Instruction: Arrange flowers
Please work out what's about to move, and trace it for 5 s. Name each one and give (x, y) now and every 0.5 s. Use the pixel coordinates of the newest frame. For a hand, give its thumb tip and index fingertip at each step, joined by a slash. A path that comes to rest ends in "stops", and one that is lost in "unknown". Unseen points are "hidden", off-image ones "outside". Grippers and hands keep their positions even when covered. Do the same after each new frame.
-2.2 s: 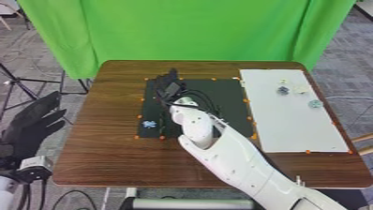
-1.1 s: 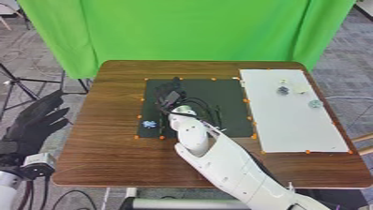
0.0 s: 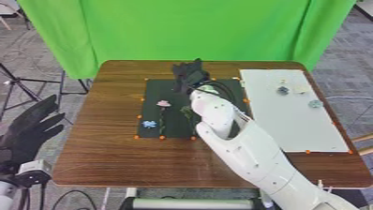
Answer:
pale blue-green flower head: (315, 104) (315, 104) (315, 104) hidden (299, 98) (244, 77) (197, 92) (187, 96) (184, 101) stops
right hand: (174, 91)/(174, 71) (244, 94)/(248, 82) (313, 98)/(321, 93) (309, 108)/(316, 102) (297, 100)/(301, 95) (243, 81)/(246, 73) (198, 96)/(198, 88) (187, 99)/(187, 92) (184, 103)/(184, 96) (186, 106)/(184, 95) (188, 106)/(187, 91)

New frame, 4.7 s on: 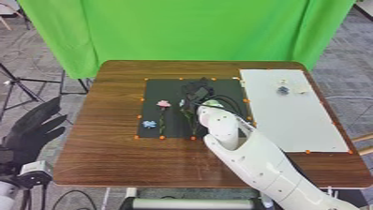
right hand: (186, 107)/(184, 93) (189, 106)/(188, 90) (214, 85)/(214, 68) (240, 90)/(243, 77) (265, 95)/(271, 86) (265, 94)/(270, 87) (247, 89)/(249, 83) (230, 93)/(231, 86) (214, 99)/(214, 91) (198, 105)/(197, 97) (195, 109)/(194, 100)

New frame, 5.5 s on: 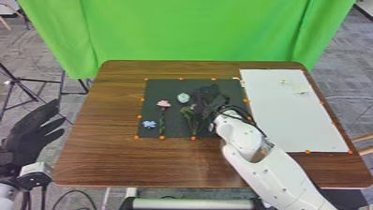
large white flower head: (300, 89) (300, 89) (300, 89) (300, 89) (300, 89) (284, 88) (233, 91) (218, 95) (217, 97) stops
right hand: (195, 111)/(195, 102) (202, 106)/(202, 91) (215, 102)/(215, 83) (249, 100)/(251, 84) (283, 98)/(287, 86) (281, 94)/(284, 85) (236, 97)/(236, 86) (221, 100)/(221, 89) (222, 103)/(220, 90) (226, 103)/(222, 87) (209, 100)/(203, 83)

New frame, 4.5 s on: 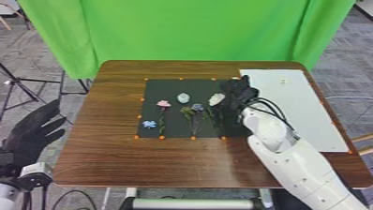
right hand: (226, 103)/(222, 87) (209, 100)/(203, 83) (192, 96)/(185, 80) (184, 92)/(180, 79) (189, 95)/(186, 82) (188, 98)/(188, 84) (188, 101)/(189, 86) (185, 99)/(185, 85) (183, 99)/(183, 84) (184, 101)/(185, 85) (213, 86)/(219, 66)

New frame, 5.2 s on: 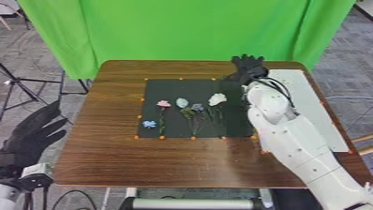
small white flower head: (283, 82) (283, 82) (283, 82) (282, 83) (277, 84) (255, 96) (239, 108) (234, 115) (232, 118) stops
left hand: (66, 132)/(67, 119) (66, 131)/(67, 119) (66, 130)/(68, 118) (67, 130)/(68, 118) (67, 131)/(69, 118) (68, 131)/(69, 119) (69, 132)/(70, 119) (70, 132)/(71, 120) (71, 132)/(71, 118) (73, 128)/(72, 113) (77, 122)/(74, 105)
right hand: (224, 79)/(233, 59) (246, 83)/(252, 66) (268, 87)/(271, 72) (280, 90)/(282, 78) (276, 88)/(277, 79) (255, 100)/(255, 91) (239, 112)/(239, 103) (233, 119)/(234, 109) (245, 111)/(244, 95) (260, 100)/(259, 81) (264, 101)/(265, 87)

